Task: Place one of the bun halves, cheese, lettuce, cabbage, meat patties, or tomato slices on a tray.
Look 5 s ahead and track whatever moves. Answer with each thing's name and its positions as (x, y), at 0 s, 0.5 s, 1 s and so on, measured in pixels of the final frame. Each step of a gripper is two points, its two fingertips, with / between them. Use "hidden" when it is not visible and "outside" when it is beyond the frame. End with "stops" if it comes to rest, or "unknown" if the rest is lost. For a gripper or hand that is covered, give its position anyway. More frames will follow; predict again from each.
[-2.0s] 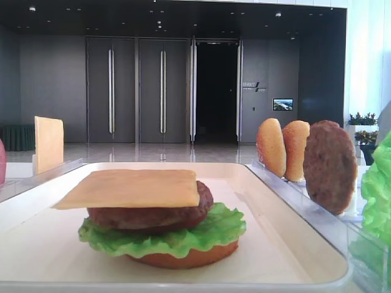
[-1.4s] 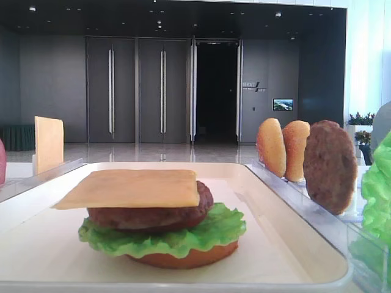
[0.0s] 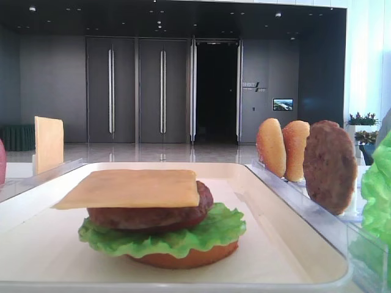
sesame top bun half: (271, 148) (271, 148) (271, 148) (271, 148) (271, 148) (271, 148) (271, 148) (271, 148) (271, 148) (271, 147) (268, 112)
robot's right gripper: outside outside outside outside (288, 63)/(332, 68) (220, 73)/(258, 80) (237, 109)/(274, 110) (247, 120)/(284, 123) (246, 128)/(281, 130) (263, 131)/(276, 131) (261, 123)/(272, 123)

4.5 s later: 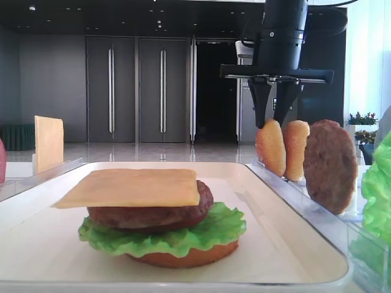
sesame top bun half: (271, 148) (268, 114) (266, 79) (291, 60) (363, 52) (386, 44) (389, 36) (354, 24) (308, 11) (262, 4) (217, 20)
robot's right gripper: (263, 131)/(276, 131) (261, 124)/(273, 124) (254, 61)/(264, 63) (277, 25)/(287, 27) (355, 16)/(369, 18) outside outside outside outside outside outside

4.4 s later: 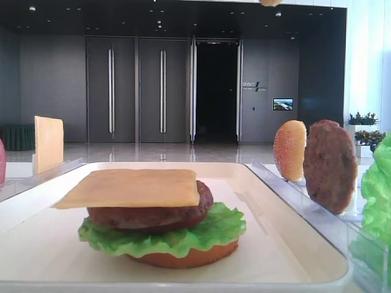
sesame top bun half: (271, 1) (226, 17) (181, 33) (137, 49) (97, 68) (87, 94) (95, 101) (121, 104) (129, 118) (135, 130) (135, 131)
robot's right gripper: outside outside (300, 15)/(309, 31) outside/(172, 17) (122, 26)/(131, 45) (115, 60)/(124, 78) (107, 50)/(116, 70) (147, 57)/(155, 74) (154, 78)/(162, 93) (155, 82)/(163, 97) (157, 85)/(164, 99)

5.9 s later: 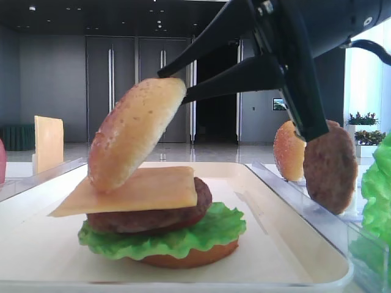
sesame top bun half: (135, 133) (155, 149) (169, 163) (173, 169) stops
robot's right gripper: (155, 82)/(166, 104) (149, 75)/(184, 135) (164, 104)/(210, 164) (196, 127)/(248, 176) (214, 36)/(263, 93) outside outside outside stops

